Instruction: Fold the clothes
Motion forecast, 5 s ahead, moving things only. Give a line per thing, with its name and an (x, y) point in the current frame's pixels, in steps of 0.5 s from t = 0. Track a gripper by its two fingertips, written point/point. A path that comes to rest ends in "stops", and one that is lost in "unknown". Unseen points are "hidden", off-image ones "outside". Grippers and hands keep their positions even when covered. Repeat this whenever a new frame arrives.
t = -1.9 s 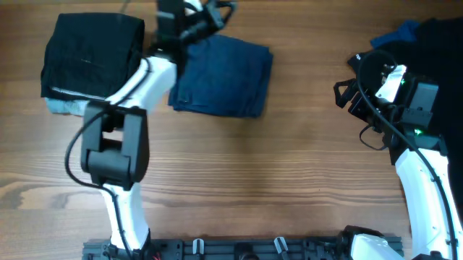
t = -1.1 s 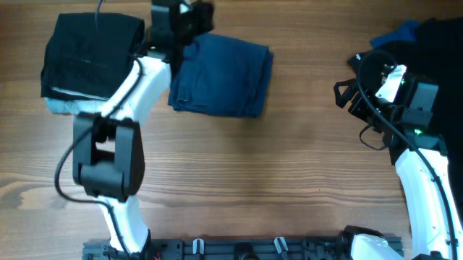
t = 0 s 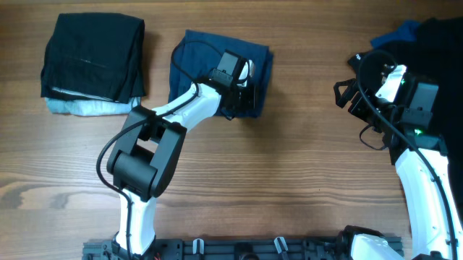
folded dark blue shorts: (221, 75) (221, 75) (222, 75) (204, 69) (173, 58) (141, 48) (115, 47) (92, 53) stops
robot's left gripper: (256, 99)/(256, 99) (171, 83)/(201, 80) (163, 105)/(192, 102) (175, 103)/(188, 101) (169, 62)/(169, 62) (113, 42)/(113, 42) (51, 57)/(51, 57) (50, 79)/(50, 79) (19, 72)/(45, 46) (127, 22)/(127, 22) (135, 29)/(136, 28)

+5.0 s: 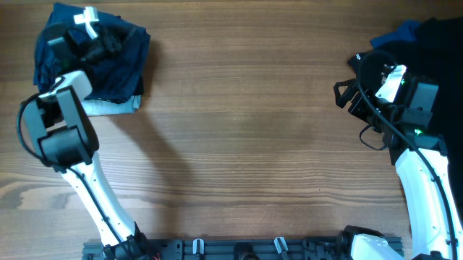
robot's left gripper: (135, 29)/(136, 28) (112, 53)/(112, 53) (128, 91)/(128, 90) (81, 6)/(83, 5) (82, 31)/(82, 31) (52, 70)/(53, 69) outside (139, 20)/(140, 20) (161, 8)/outside (164, 31)/(189, 15) (164, 32)/(189, 15)

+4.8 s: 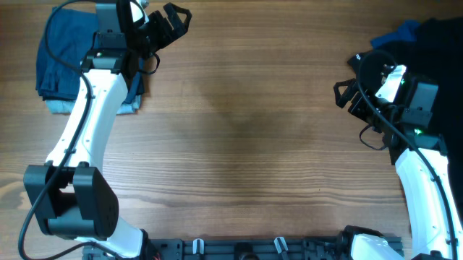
robot's left gripper: (164, 32)/(189, 15) (164, 32)/(189, 15) (164, 32)/(189, 16) (164, 32)/(189, 16) (164, 33)/(189, 16) (164, 32)/(189, 16) (164, 32)/(189, 16) (164, 32)/(189, 16) (164, 32)/(189, 16) (140, 48)/(171, 30) (85, 174)/(124, 168)
robot's right gripper: (337, 86)/(364, 101) (337, 86)/(364, 101) (360, 112)/(399, 113) (346, 131)/(383, 124) (361, 134)/(403, 123) (331, 129)/(370, 125) (324, 134)/(363, 130) stops

